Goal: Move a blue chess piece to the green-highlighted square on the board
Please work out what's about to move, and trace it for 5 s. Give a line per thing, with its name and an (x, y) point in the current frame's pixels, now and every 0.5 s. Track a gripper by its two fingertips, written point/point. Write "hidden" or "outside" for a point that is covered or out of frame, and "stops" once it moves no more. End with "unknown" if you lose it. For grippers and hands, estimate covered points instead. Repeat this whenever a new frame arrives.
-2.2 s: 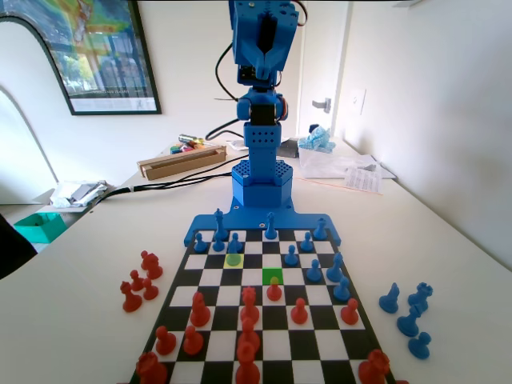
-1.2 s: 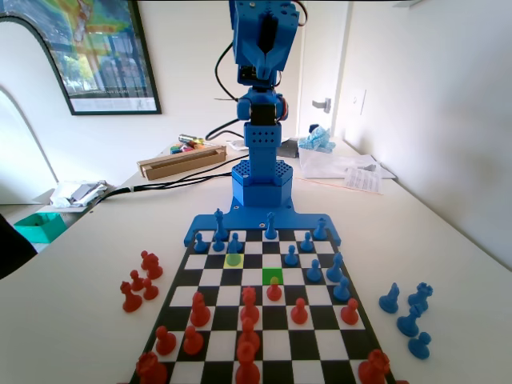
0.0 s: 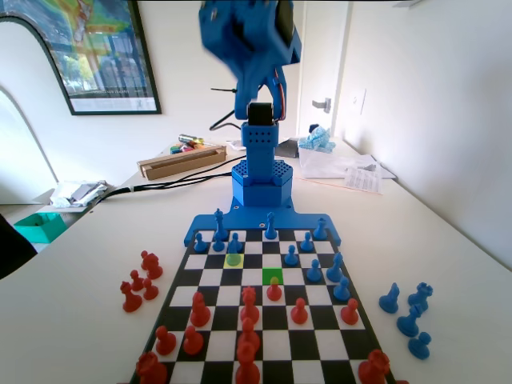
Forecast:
blue chess piece: (234, 255) (234, 255) (234, 255) (234, 255) (234, 255) (234, 255) (234, 255) (234, 255) (233, 255) (237, 255) (257, 256)
gripper: (253, 133)/(253, 133) (232, 194)/(232, 194) (232, 225)/(225, 230) (226, 236)/(221, 242) (228, 254)/(225, 261) (238, 259)/(235, 266) (237, 263)/(234, 271) (237, 265)/(234, 272) (236, 266)/(235, 267) (239, 261)/(238, 262) (266, 266)/(266, 267)

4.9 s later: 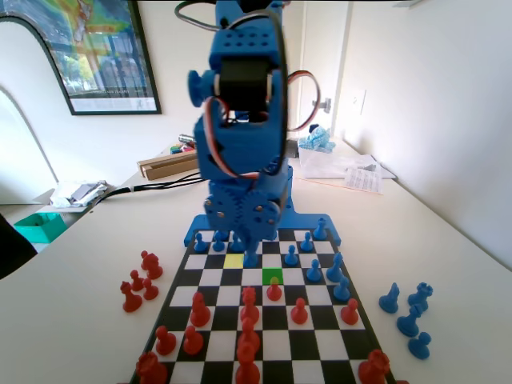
blue chess piece: (250, 255) (276, 258) (272, 265) stops
gripper: (255, 264)/(255, 265) (277, 269)/(277, 270) (274, 273)/(273, 274) (276, 279)/(276, 280) (276, 279)/(275, 280) (275, 279)/(274, 284) (272, 268)/(269, 279) (261, 188)/(261, 188) (263, 124)/(263, 124) (271, 122)/(271, 122) (263, 109)/(263, 109)

